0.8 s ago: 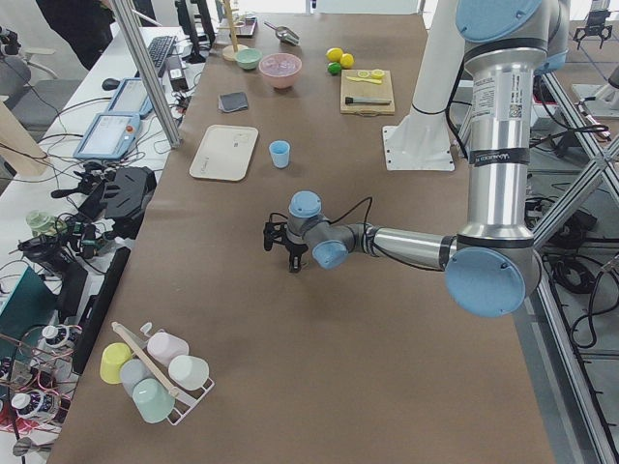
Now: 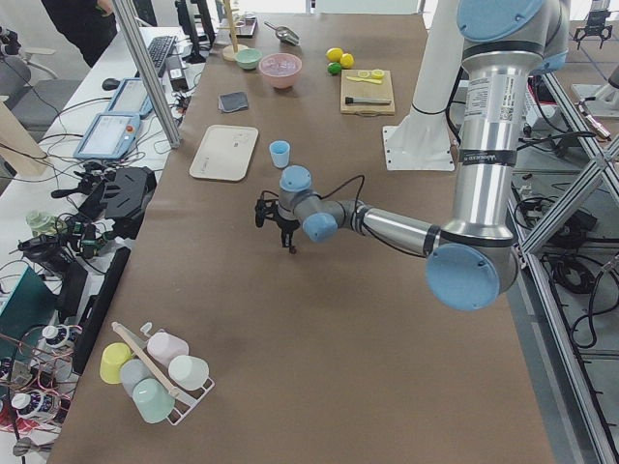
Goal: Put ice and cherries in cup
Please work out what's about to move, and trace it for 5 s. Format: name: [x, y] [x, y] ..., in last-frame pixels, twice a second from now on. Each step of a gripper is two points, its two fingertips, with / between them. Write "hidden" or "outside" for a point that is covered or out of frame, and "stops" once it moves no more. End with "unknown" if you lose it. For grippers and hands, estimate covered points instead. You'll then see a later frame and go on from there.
dark red cherry: [292, 249] [278, 191] [265, 137] [270, 142] [275, 147] stops
black robot gripper: [286, 247]/[289, 245] [271, 189]/[276, 185] [258, 135]/[264, 130] [264, 140]/[270, 135] [270, 145]/[276, 140] [279, 150]/[285, 145] [282, 204]/[288, 198] [284, 271]/[288, 265] [287, 338]/[289, 332] [279, 361]/[281, 354] [269, 371]/[271, 363]

